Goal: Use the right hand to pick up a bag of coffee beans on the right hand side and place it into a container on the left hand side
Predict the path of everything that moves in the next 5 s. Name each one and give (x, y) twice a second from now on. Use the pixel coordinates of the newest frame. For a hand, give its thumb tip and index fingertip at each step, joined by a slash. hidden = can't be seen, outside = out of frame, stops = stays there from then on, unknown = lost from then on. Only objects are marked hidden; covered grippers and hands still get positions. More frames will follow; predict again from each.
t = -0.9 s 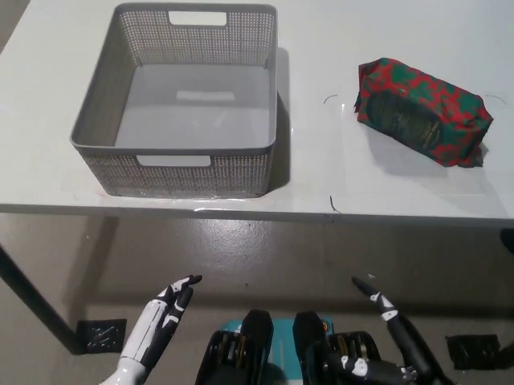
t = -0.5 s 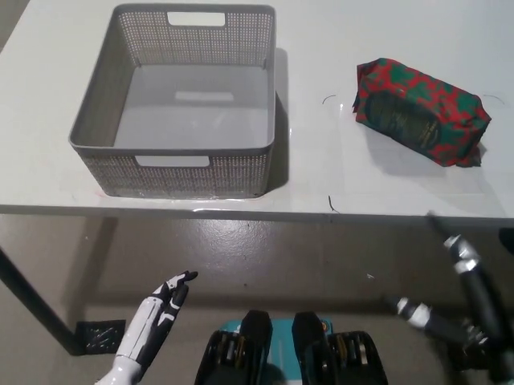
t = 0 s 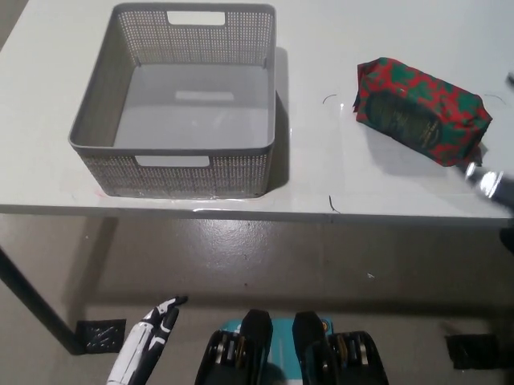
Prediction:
red and green coffee bag: (424, 111) (424, 111) (424, 111) (424, 111) (424, 111) (419, 114) (415, 115) (414, 112) (395, 71) (344, 0) (264, 3)
left hand: (177, 308)/(188, 298) (173, 306)/(186, 295) (174, 306)/(187, 296) (174, 306)/(186, 296) (171, 306)/(184, 294) (172, 301)/(185, 289) (173, 296)/(187, 283) (173, 294)/(188, 281) (174, 297)/(189, 284) (177, 302)/(191, 289) (187, 310)/(201, 297)
right hand: (455, 163)/(508, 78) (480, 38)/(512, 0) (425, 34)/(460, 0) (398, 74)/(425, 21) (399, 114)/(414, 63) (398, 133)/(415, 85) (406, 136)/(414, 95) (415, 128)/(419, 87) (398, 91)/(413, 44) (347, 0)/(367, 0) (269, 2)/(289, 0)

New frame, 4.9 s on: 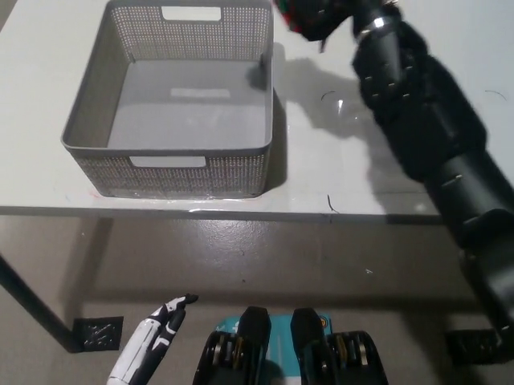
red and green coffee bag: (275, 0) (219, 15) (176, 44) (180, 109) stops
left hand: (183, 310)/(198, 298) (202, 310)/(212, 295) (218, 310)/(226, 294) (221, 313)/(232, 299) (212, 309)/(223, 296) (203, 319)/(214, 307) (186, 359)/(197, 347) (177, 355)/(187, 343) (190, 334)/(201, 322) (206, 351)/(216, 338) (208, 351)/(218, 338)
right hand: (281, 0)/(300, 0) (221, 12)/(241, 0) (174, 26)/(195, 0) (198, 35)/(220, 0) (326, 6)/(371, 0) (392, 154)/(440, 93) (334, 342)/(364, 259) (320, 383)/(336, 314) (326, 380)/(352, 307) (341, 383)/(369, 329) (342, 383)/(370, 326)

